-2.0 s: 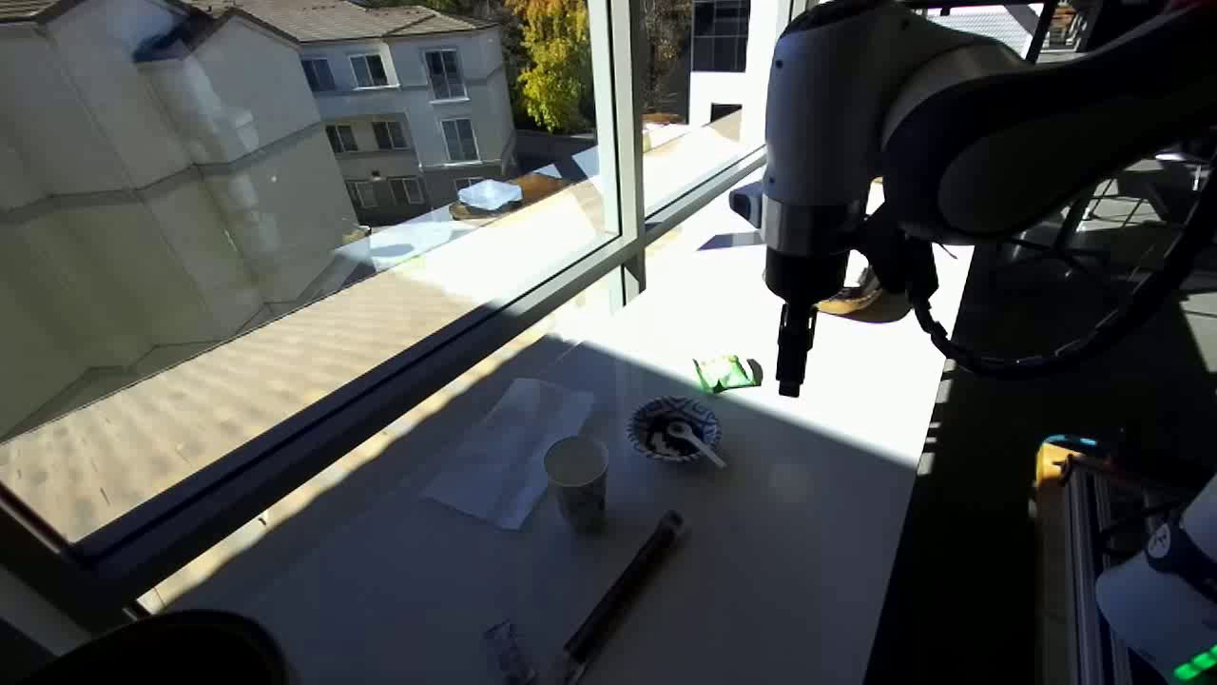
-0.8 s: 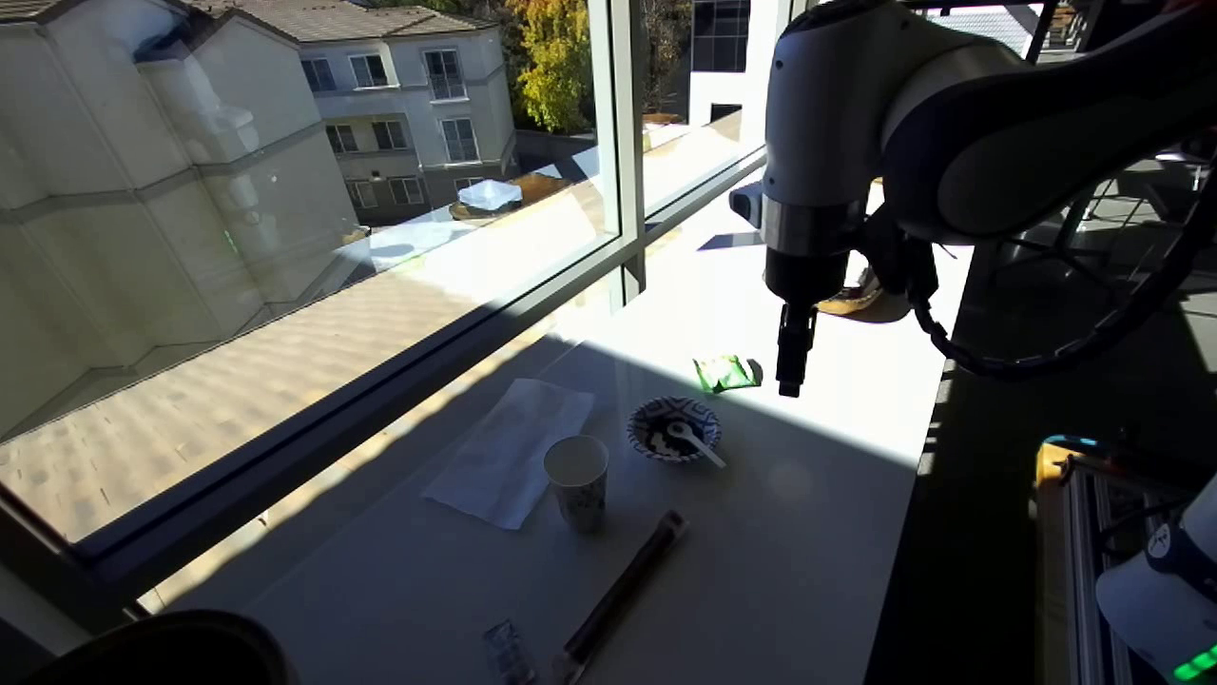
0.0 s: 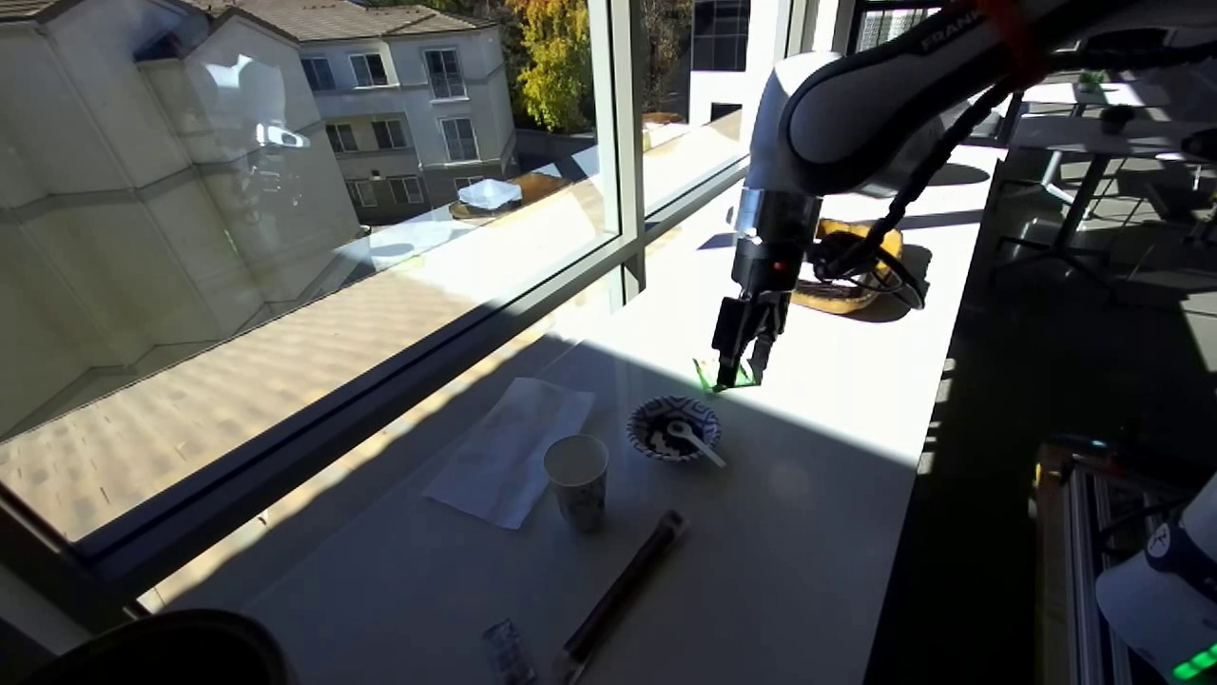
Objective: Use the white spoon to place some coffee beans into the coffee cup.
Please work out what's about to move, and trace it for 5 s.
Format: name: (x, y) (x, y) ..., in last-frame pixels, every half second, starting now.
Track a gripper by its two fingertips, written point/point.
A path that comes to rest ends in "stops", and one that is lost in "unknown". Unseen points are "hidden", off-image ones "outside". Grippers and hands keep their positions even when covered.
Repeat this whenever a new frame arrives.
gripper: (757, 370)/(728, 386) (737, 389)/(693, 399) (728, 405)/(679, 416) (726, 408)/(678, 419) (731, 412)/(684, 426) (717, 424)/(689, 433) (709, 427)/(684, 435) (701, 434)/(680, 441) (697, 444)/(682, 449) (688, 447)/(681, 449) (676, 440)/(669, 441)

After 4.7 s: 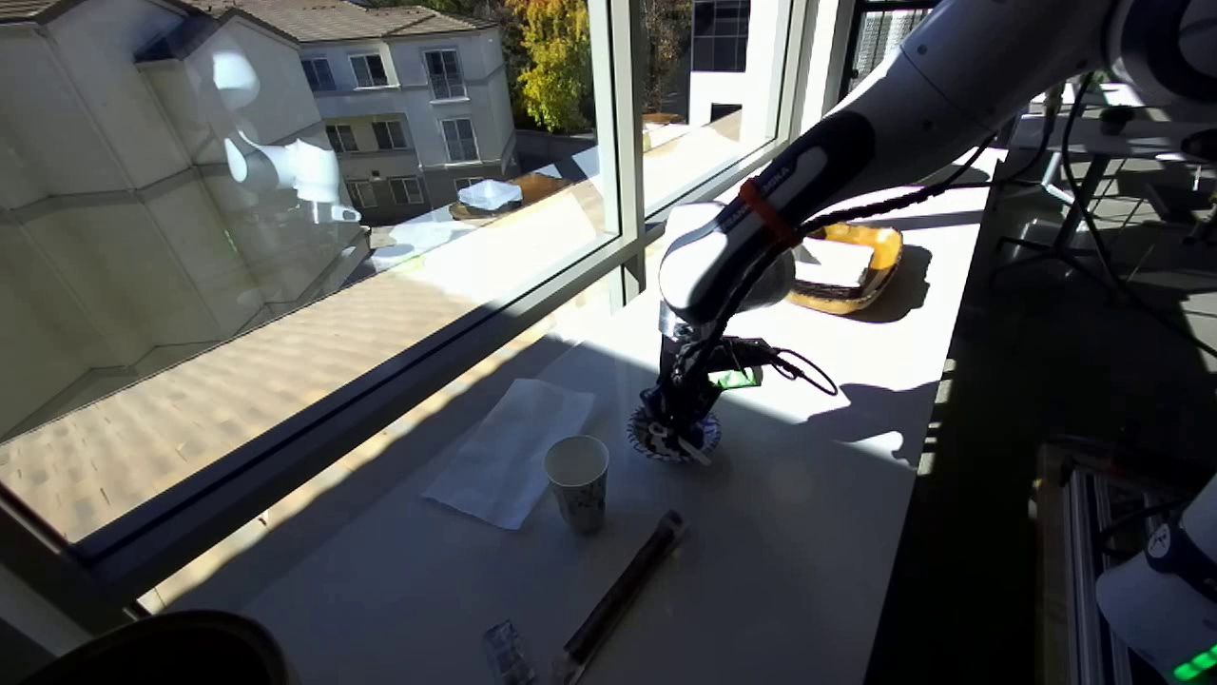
white plastic spoon: (677, 440) (686, 435) (694, 430) (699, 439) (693, 441) (688, 433) (686, 421) stops
gripper: (681, 445)/(674, 447) (682, 441)/(675, 440) (702, 440)/(695, 439) (709, 450)/(701, 448) (704, 458)/(696, 456) (699, 447)/(692, 445) (696, 435)/(689, 433) stops

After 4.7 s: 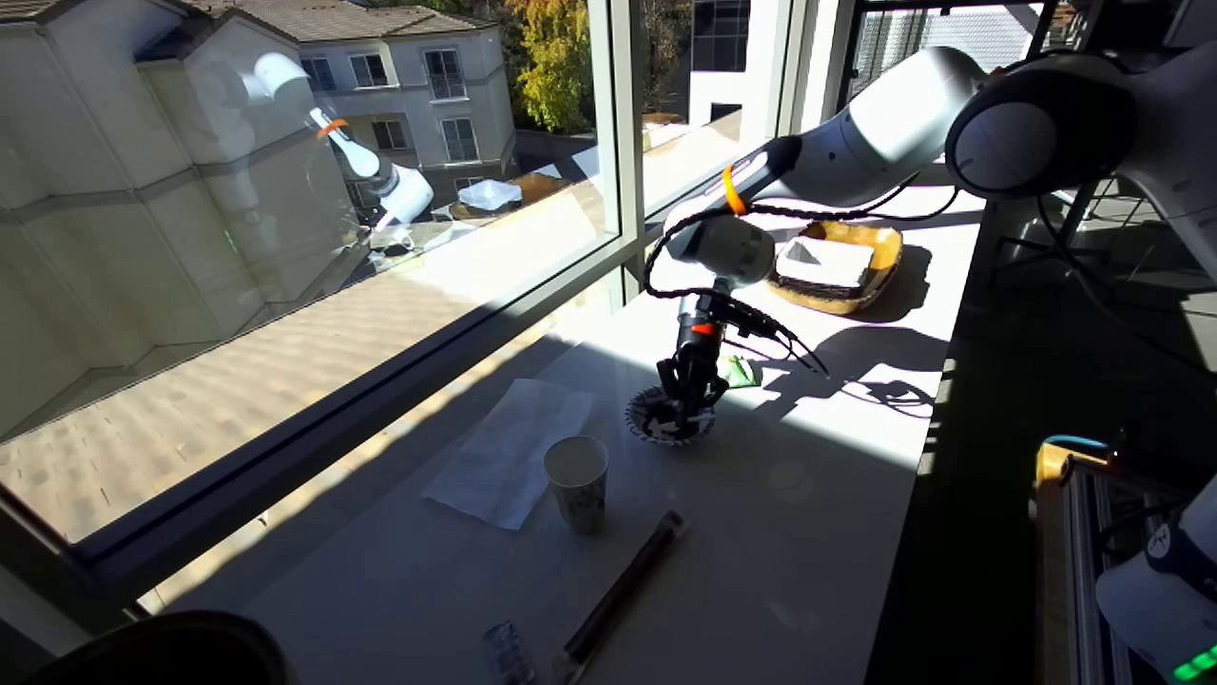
spoonful of coffee beans: (660, 419) (660, 415) (660, 411) (658, 408) (653, 404) (649, 402) (646, 401) stops
gripper: (691, 431)/(684, 429) (696, 424)/(689, 422) (696, 418)/(689, 416) (693, 418)/(686, 416) (685, 418)/(678, 417) (680, 414)/(673, 414) (679, 413)/(672, 413) (674, 415)/(667, 416) (670, 417)/(664, 419) stops

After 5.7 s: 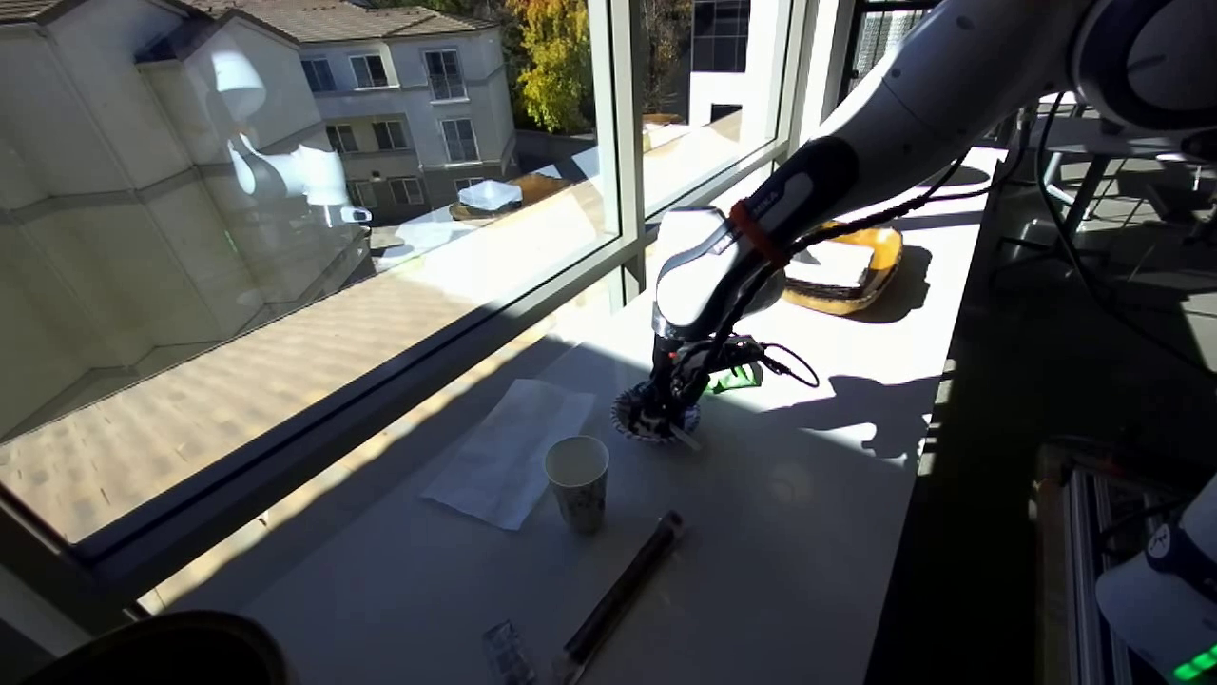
white plastic spoon: (666, 426) (666, 416) (656, 421) (647, 429) (637, 436) (622, 449) (607, 462) (599, 459) (606, 457) (610, 454) (614, 451)
spoonful of coffee beans: (641, 409) (641, 398) (629, 406) (616, 414) (603, 422) (589, 438) (574, 453) (567, 449) (573, 451) stops
gripper: (671, 429)/(665, 432) (673, 418)/(666, 421) (669, 401)/(663, 405) (660, 412)/(655, 418) (633, 434)/(628, 441) (618, 447)/(613, 454) (610, 462)/(606, 469) (603, 462)/(599, 468) (610, 462)/(606, 467) (617, 459)/(613, 463) (622, 457)/(618, 460)

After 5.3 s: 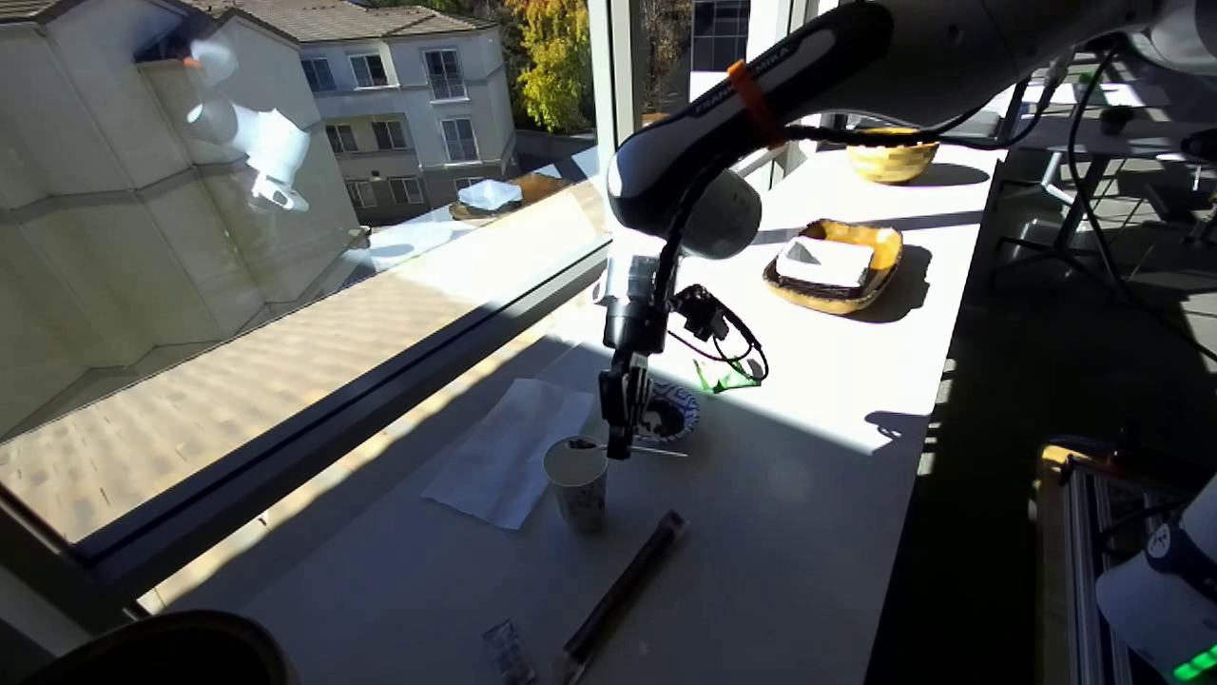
white plastic spoon: (616, 449) (616, 445) (618, 443) (616, 440) (614, 438) (627, 418) (657, 387) (688, 390) (692, 399) (682, 405) (673, 410)
gripper: (622, 458)/(619, 459) (620, 455)/(617, 456) (621, 454)/(618, 454) (621, 447)/(618, 445) (617, 449)/(613, 447) (625, 430)/(621, 428) (657, 393)/(652, 393) (694, 388)/(688, 390) (710, 416)/(703, 419) (701, 415)/(695, 418) (687, 407)/(681, 410)

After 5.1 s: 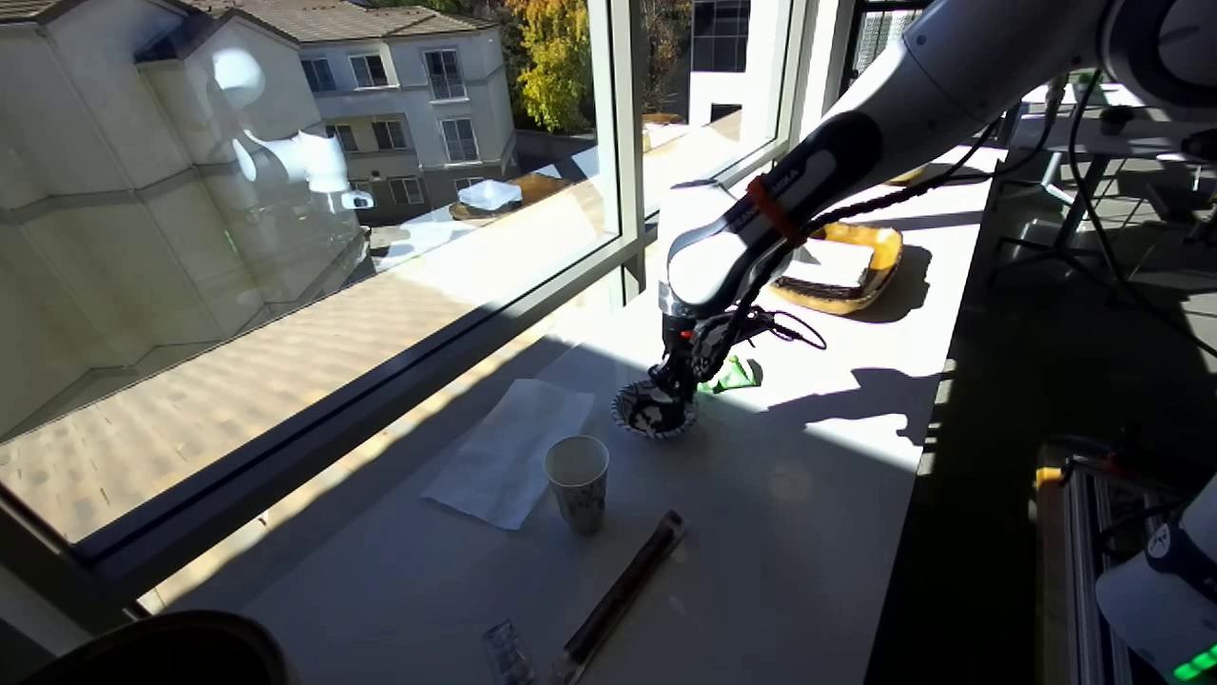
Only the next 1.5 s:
gripper: (685, 407)/(679, 410) (681, 414)/(672, 419) (694, 392)/(667, 409) (739, 330)/(705, 351)

